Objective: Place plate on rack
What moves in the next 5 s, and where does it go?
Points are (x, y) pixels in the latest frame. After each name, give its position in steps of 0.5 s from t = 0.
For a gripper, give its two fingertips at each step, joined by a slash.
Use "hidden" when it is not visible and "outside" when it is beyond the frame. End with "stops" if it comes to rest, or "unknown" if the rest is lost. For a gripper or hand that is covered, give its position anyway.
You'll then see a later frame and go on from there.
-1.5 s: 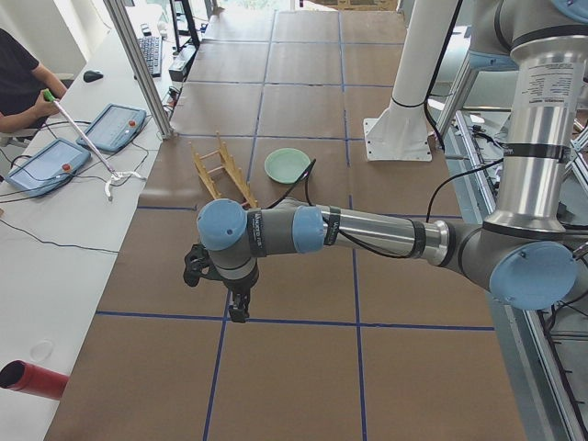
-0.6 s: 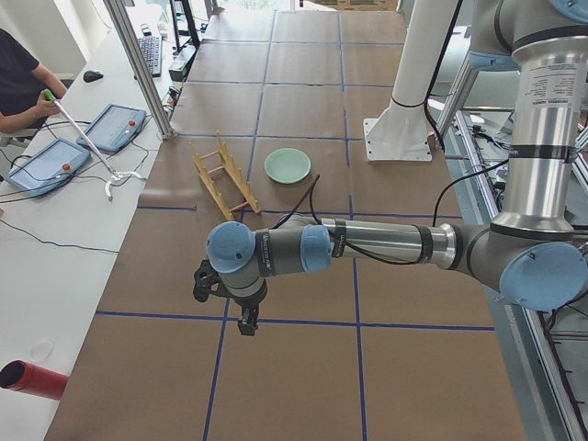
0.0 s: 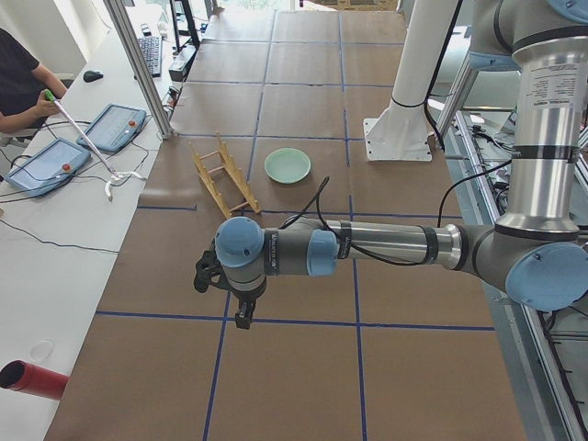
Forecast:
light green plate: (288, 165) (288, 165) (288, 165) (288, 165) (288, 165) (288, 165) (282, 160) (275, 152) (250, 132) (225, 112) (213, 114)
black robot gripper: (243, 328)/(245, 322) (255, 267)/(257, 261) (267, 205)/(268, 201) (276, 166)/(276, 162) (280, 157)/(280, 152) (282, 158)/(282, 153) (277, 149)/(278, 145) (270, 135)/(271, 132) (252, 117)/(253, 114) (234, 100)/(236, 96) (221, 105)/(223, 101)

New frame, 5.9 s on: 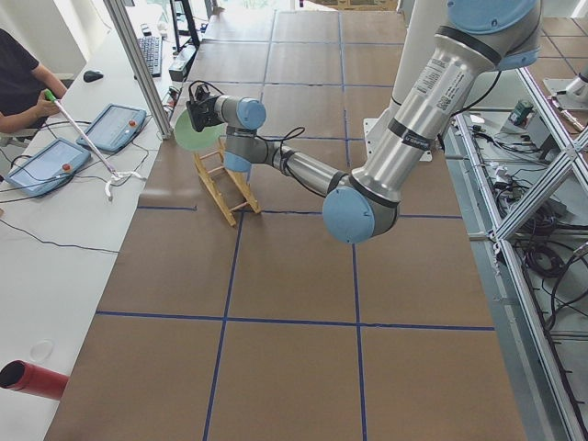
light green plate: (198, 130) (203, 137) (209, 143) stops
black robot gripper: (201, 126)/(203, 122) (204, 133)/(206, 129) (208, 140)/(210, 136) (208, 144)/(210, 140) (208, 149)/(210, 143) (202, 176)/(205, 170) (207, 245)/(210, 239) (218, 270)/(221, 264) (230, 287)/(232, 280) (242, 303)/(244, 297) (246, 310)/(248, 304)

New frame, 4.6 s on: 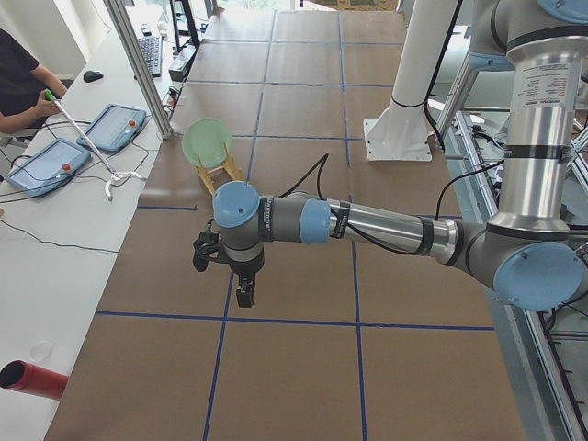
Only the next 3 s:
black robot gripper: (244, 307)/(246, 300) (247, 311)/(249, 304) (250, 315)/(252, 308) (251, 319)/(254, 312) (252, 322)/(254, 315) (252, 325)/(254, 319) (253, 327)/(254, 321)

